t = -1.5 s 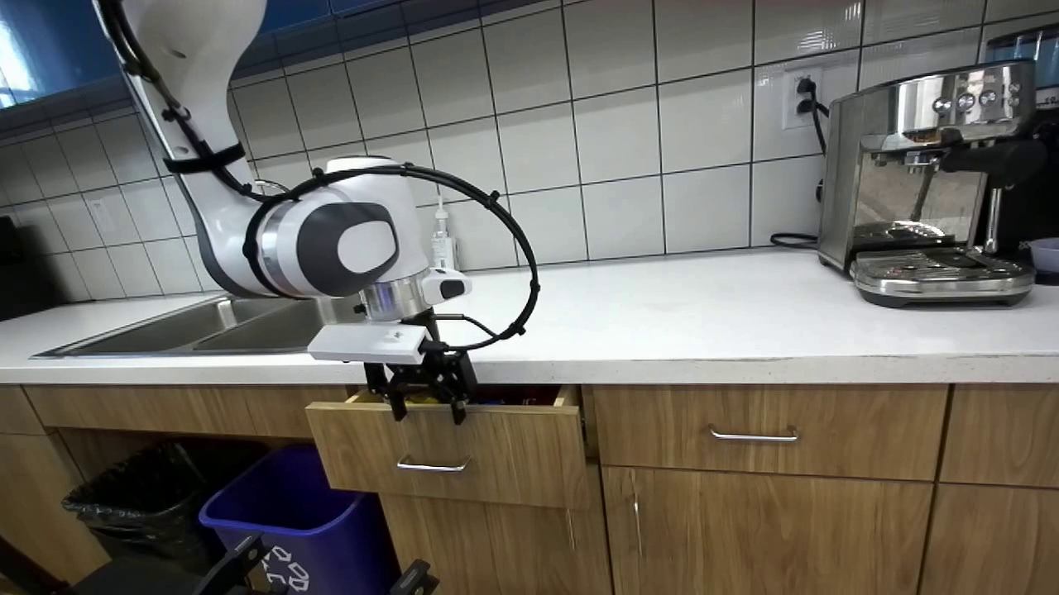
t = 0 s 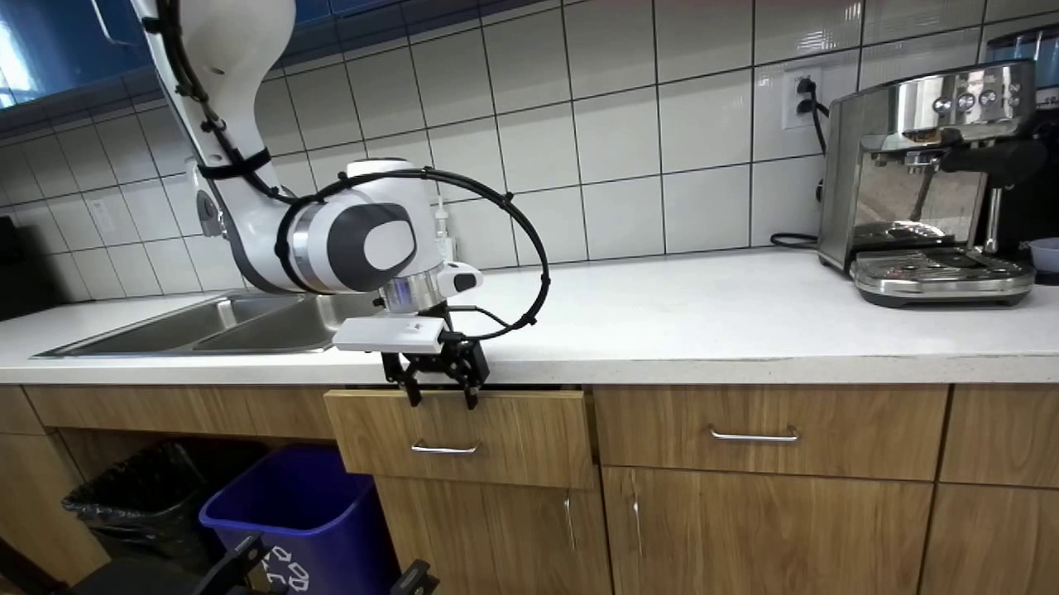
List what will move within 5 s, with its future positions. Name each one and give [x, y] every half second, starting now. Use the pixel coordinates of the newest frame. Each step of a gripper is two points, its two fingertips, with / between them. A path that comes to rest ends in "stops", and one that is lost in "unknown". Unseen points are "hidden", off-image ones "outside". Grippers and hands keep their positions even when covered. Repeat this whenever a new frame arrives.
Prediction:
gripper: [471, 405]/[417, 405] [471, 405]/[417, 405] [471, 405]/[418, 405] [474, 401]/[420, 401] [468, 404]/[415, 404] [456, 407]/[400, 408] [445, 389]/[387, 390] [439, 360]/[379, 361] [437, 339]/[376, 342] stops

